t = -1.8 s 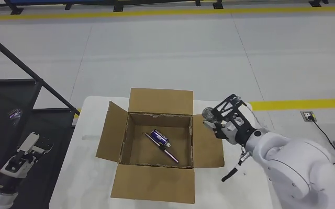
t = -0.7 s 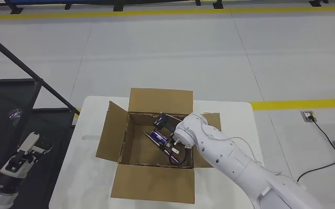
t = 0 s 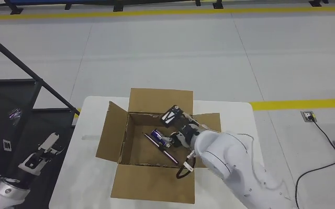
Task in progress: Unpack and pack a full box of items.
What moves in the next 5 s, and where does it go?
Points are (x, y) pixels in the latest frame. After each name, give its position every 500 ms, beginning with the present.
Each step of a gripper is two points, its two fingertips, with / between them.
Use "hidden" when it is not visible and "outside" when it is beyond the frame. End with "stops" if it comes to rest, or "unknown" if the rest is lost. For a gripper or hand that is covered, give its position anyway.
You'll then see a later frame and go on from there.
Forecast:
brown cardboard box: (158, 143) (158, 143) (158, 143) (158, 143) (158, 143) (158, 143) (158, 143) (158, 143) (158, 143) (158, 141) (158, 133)
robot's left gripper: (59, 140)/(55, 135) (93, 145)/(100, 144) (114, 150)/(125, 153) (125, 152)/(139, 154) (128, 150)/(142, 149) (130, 150)/(144, 148) (127, 146)/(138, 145) (85, 169)/(89, 161) (113, 187)/(119, 178) (120, 182)/(123, 173) (119, 165)/(113, 154)
robot's right gripper: (162, 140)/(187, 116) (206, 145)/(229, 123) (218, 138)/(233, 128) (221, 132)/(223, 134) (212, 142)/(201, 136) (177, 153)/(179, 142) (167, 151)/(175, 139) (171, 143)/(179, 129) (192, 96)/(195, 98) (194, 85)/(202, 93) (192, 86)/(192, 96)

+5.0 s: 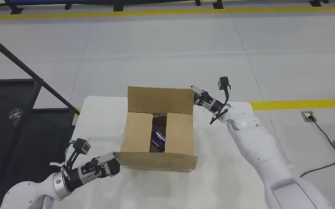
brown cardboard box: (158, 133) (158, 137) (158, 141) stops
clear tape strip: (105, 139) (105, 139) (105, 139) (105, 139) (105, 139) (105, 139) (105, 139) (104, 138) (100, 135) (93, 129) (89, 127)
robot's left gripper: (119, 165)/(113, 154) (116, 149)/(115, 139) (124, 143)/(129, 135) (128, 140)/(136, 133) (108, 131)/(108, 122) (84, 138)/(77, 123) (105, 149)/(102, 131) (112, 140)/(105, 121) (108, 132)/(93, 116) (98, 129)/(82, 117) (95, 130)/(78, 120)
robot's right gripper: (192, 86)/(192, 96) (200, 87)/(190, 97) (188, 107)/(187, 118) (182, 117)/(182, 130) (183, 126)/(182, 138) (182, 125)/(182, 137) (182, 126)/(181, 138) (181, 126)/(181, 138) (180, 122)/(181, 135) (181, 116)/(181, 132) (191, 124)/(181, 134)

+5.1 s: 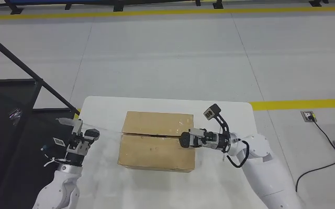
clear tape strip: (89, 128) (98, 137) (103, 140) (104, 138) (98, 129) (83, 124) (81, 126) (85, 125) (92, 126) (104, 129) (114, 130)
robot's left gripper: (95, 131)/(79, 120) (99, 140)/(87, 126) (107, 145)/(96, 128) (117, 139)/(105, 120) (108, 126)/(90, 111) (96, 124)/(77, 115) (94, 126)/(78, 118) (96, 125)/(81, 118) (103, 126)/(90, 119) (119, 127)/(113, 121) (130, 126)/(131, 119)
robot's right gripper: (191, 130)/(180, 139) (181, 122)/(178, 136) (180, 120)/(177, 135) (179, 119)/(177, 134) (180, 119)/(178, 134) (180, 114)/(178, 131) (186, 115)/(179, 129) (182, 119)/(180, 134) (184, 119)/(181, 135) (189, 118)/(183, 133) (192, 120)/(186, 134)

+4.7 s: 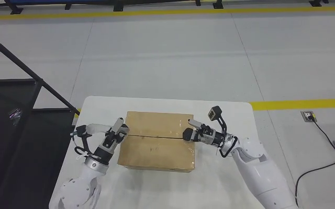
clear tape strip: (108, 130) (118, 131) (128, 132) (137, 133) (143, 133) (149, 134) (153, 135) (154, 135) stops
robot's left gripper: (124, 126)/(121, 119) (135, 126)/(138, 119) (143, 125)/(149, 118) (149, 123)/(160, 119) (156, 124)/(170, 121) (163, 124)/(179, 122) (165, 119)/(178, 116) (105, 119)/(97, 112) (99, 145)/(93, 138) (109, 140)/(108, 133) (116, 137)/(117, 129)
robot's right gripper: (190, 120)/(184, 134) (194, 120)/(187, 134) (195, 119)/(188, 133) (199, 119)/(190, 133) (212, 121)/(199, 133) (221, 123)/(206, 134) (226, 126)/(209, 133) (205, 109)/(193, 122) (190, 103)/(184, 121) (173, 105)/(175, 123) (173, 117)/(177, 133)

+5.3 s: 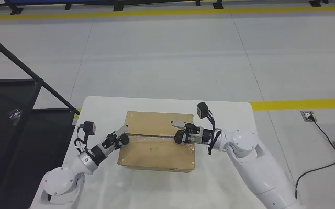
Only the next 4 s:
robot's left gripper: (126, 136)/(126, 126) (132, 137)/(134, 127) (121, 136)/(118, 125) (109, 140)/(101, 129) (106, 142)/(96, 131) (108, 143)/(99, 132) (113, 142)/(106, 131) stops
robot's right gripper: (172, 121)/(176, 137) (169, 123)/(175, 137) (161, 125)/(169, 138) (144, 127)/(156, 137) (129, 129)/(142, 139) (132, 129)/(145, 140) (152, 130)/(163, 141) (171, 125)/(178, 140) (182, 127)/(186, 141)

